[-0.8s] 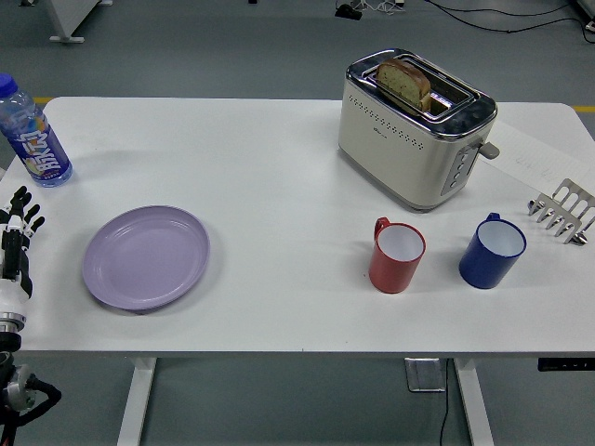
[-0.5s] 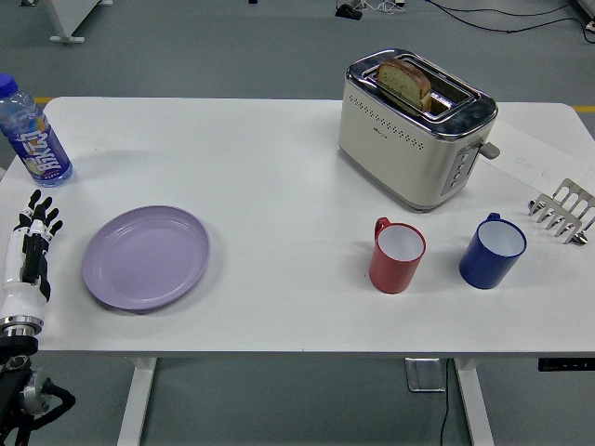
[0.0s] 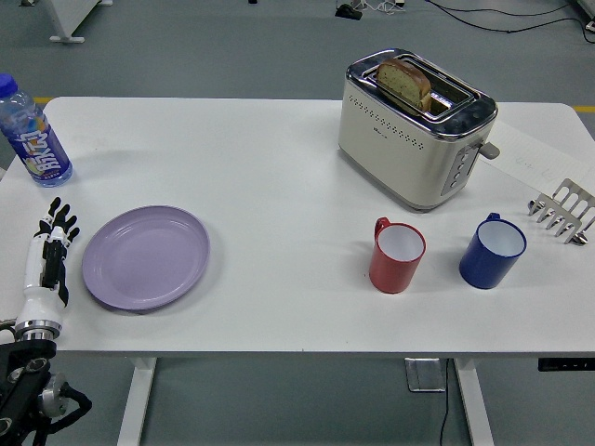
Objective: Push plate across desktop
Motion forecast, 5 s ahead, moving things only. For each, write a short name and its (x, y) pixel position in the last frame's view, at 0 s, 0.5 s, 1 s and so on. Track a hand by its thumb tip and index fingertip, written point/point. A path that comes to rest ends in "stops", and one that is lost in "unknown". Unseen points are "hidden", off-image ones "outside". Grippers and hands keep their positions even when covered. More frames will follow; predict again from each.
purple plate: (146, 257) (146, 257) (150, 256) (163, 254) (178, 252) (196, 252) (213, 254) (230, 259) (244, 263) (262, 270) (278, 278)
white and black robot hand: (59, 213)/(59, 199) (67, 214)/(67, 200) (77, 212)/(76, 198) (90, 210)/(91, 196) (106, 207)/(107, 193) (125, 208)/(127, 194) (144, 211)/(147, 196) (163, 218)/(166, 202) (178, 223)/(182, 206) (196, 223)/(202, 205) (213, 226)/(223, 208)

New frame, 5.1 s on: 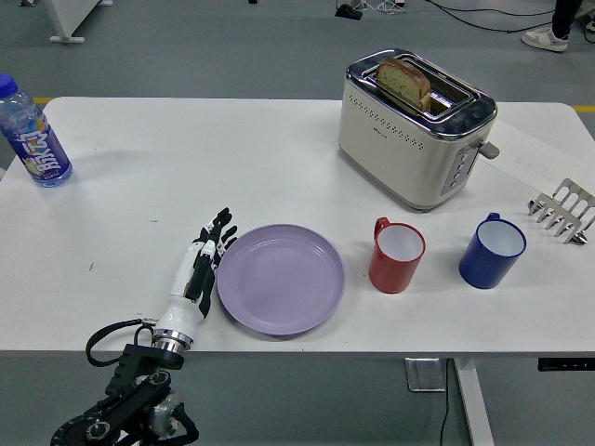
purple plate: (281, 280) (290, 284) stops
white and black robot hand: (217, 227)/(227, 209) (227, 226)/(237, 208) (220, 222)/(231, 203) (142, 182)/(154, 165) (65, 164)/(87, 153) (55, 175)/(85, 170) (57, 175)/(87, 170) (56, 177)/(86, 174) (56, 182)/(86, 179) stops

